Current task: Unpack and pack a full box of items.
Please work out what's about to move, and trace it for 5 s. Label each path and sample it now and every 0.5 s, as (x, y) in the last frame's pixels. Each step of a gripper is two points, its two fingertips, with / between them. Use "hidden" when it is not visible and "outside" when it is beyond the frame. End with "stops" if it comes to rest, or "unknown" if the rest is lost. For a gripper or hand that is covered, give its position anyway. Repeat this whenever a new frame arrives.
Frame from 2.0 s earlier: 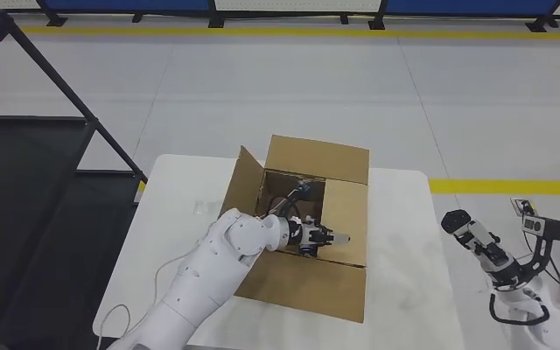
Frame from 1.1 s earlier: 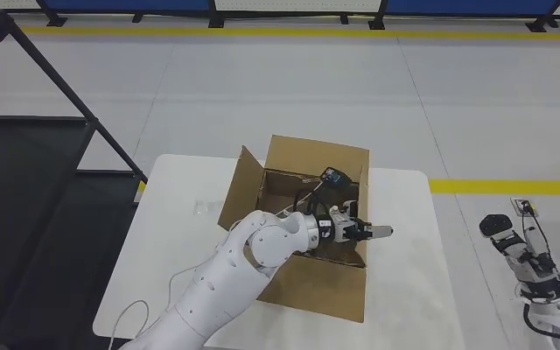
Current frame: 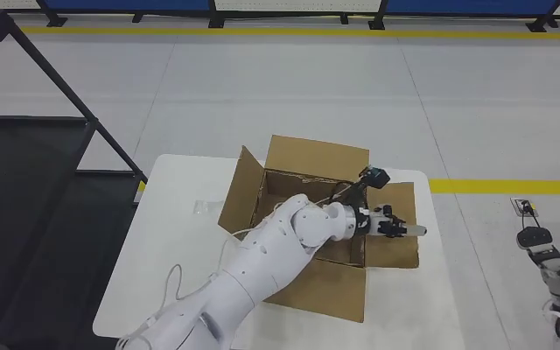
small white bottle: hidden (332, 219) (332, 219) (332, 219) hidden hidden (348, 210) (427, 211) (435, 244) stops
robot's left gripper: (386, 214)/(427, 232) (289, 170)/(315, 187) (172, 213)/(179, 234) (177, 224)/(177, 244) stops
robot's right gripper: outside/(530, 227) (502, 233)/(477, 203) (324, 235)/(357, 203) (304, 218)/(347, 195) (305, 226)/(347, 203) (308, 225)/(344, 207) (324, 207)/(332, 203) (445, 217)/(456, 219) (427, 241)/(436, 241) (414, 239)/(451, 242) (411, 212)/(473, 216)

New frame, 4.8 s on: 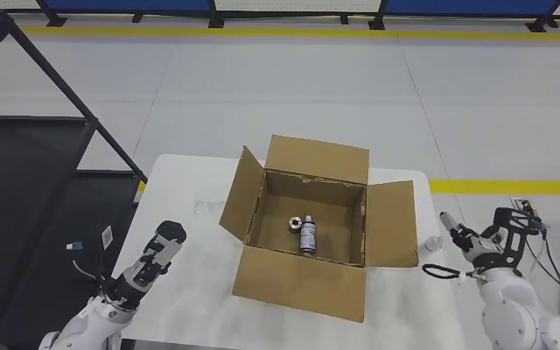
purple spray can: (307, 235) (307, 235) (307, 235) (307, 235) (307, 235) (307, 235) (307, 224) (321, 218) (340, 217) (350, 223) (398, 250)
robot's left gripper: (177, 224)/(176, 244) (159, 225)/(150, 244) (130, 228)/(104, 249) stops
robot's right gripper: (438, 213)/(490, 229) (316, 224)/(369, 202) (284, 230)/(328, 213) (284, 230)/(328, 218) (287, 239)/(330, 229) (293, 238)/(319, 233) (299, 224)/(311, 223) (308, 216)/(320, 215) (329, 210)/(341, 211) (330, 207)/(342, 208) (455, 266)/(470, 262)

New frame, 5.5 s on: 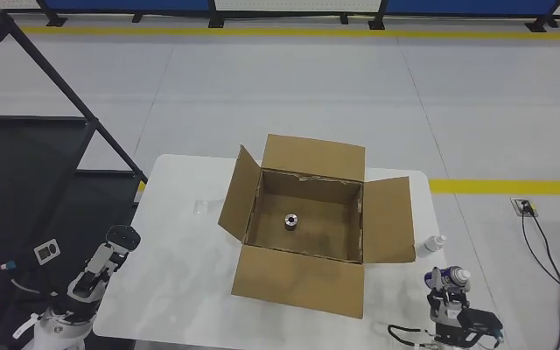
purple spray can: (446, 278) (434, 277) (428, 278) (424, 282) (423, 283) (423, 283) hidden (423, 283) stops
metal cylinder: (291, 221) (291, 221) (291, 221) (291, 221) (291, 221) (291, 221) (291, 221) hidden hidden (289, 219) (293, 204)
robot's right gripper: (439, 267)/(453, 270) (425, 267)/(439, 269) (417, 266)/(435, 269) (410, 272)/(462, 283) (447, 261)/(508, 260) (399, 226)/(451, 222) (368, 227)/(423, 209) (263, 221)/(302, 186) (268, 231)/(305, 207) (278, 224)/(292, 217) (281, 199)/(288, 195)

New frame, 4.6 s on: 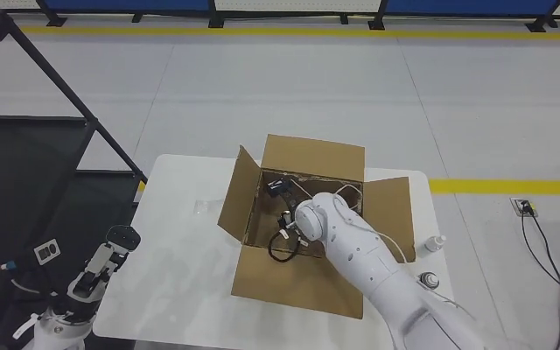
metal cylinder: (289, 219) (294, 200) (345, 225) (375, 270) (384, 289) (384, 290) (383, 292) (382, 292) (382, 292) (382, 292) hidden
robot's left gripper: (130, 228)/(104, 249) (130, 228)/(104, 249) (130, 228)/(104, 249) (130, 228)/(104, 249) (130, 228)/(104, 249) (130, 228)/(104, 249) (130, 228)/(104, 249) (130, 228)/(104, 249) (120, 226)/(92, 245) (101, 239)/(84, 243) (116, 238)/(99, 245)
robot's right gripper: (279, 219)/(286, 216) (287, 201)/(295, 197) (334, 219)/(344, 214) (372, 283)/(380, 278) (379, 287)/(387, 285) (381, 287)/(389, 286) (375, 289)/(394, 286) (380, 284)/(404, 282) (395, 258)/(443, 247) (356, 251)/(398, 221) (285, 244)/(320, 214)

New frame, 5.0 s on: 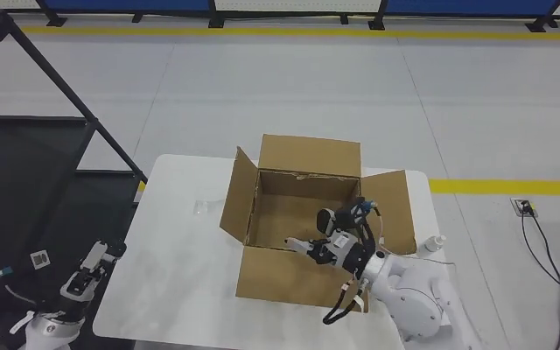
cardboard box: (308, 219) (308, 219) (308, 219) (307, 219) (301, 219) (294, 219) stops
robot's right gripper: (285, 244)/(320, 214) (236, 232)/(269, 217) (239, 213)/(266, 213) (237, 198)/(255, 212) (223, 196)/(242, 208) (254, 213)/(277, 204) (331, 276)/(359, 253) (322, 282)/(356, 259) (362, 304)/(411, 285) (363, 303)/(408, 289) (374, 291)/(386, 287)

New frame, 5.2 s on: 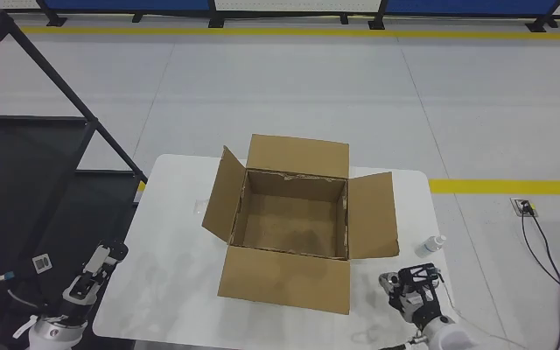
purple spray can: (423, 283) hidden hidden (423, 283) (423, 283) (423, 283) (423, 283) (423, 283) (423, 283) (396, 268) (352, 243)
metal cylinder: (390, 279) (395, 221) hidden hidden hidden hidden hidden (276, 220) stops
robot's right gripper: (382, 279)/(391, 277) (382, 219)/(394, 217) (270, 225)/(280, 219) (262, 208)/(271, 204) (267, 218)/(275, 216) (252, 223)/(288, 211) (259, 218)/(307, 201) (379, 241)/(442, 242) (402, 276)/(454, 283) (408, 276)/(436, 280) (423, 235)/(438, 237)

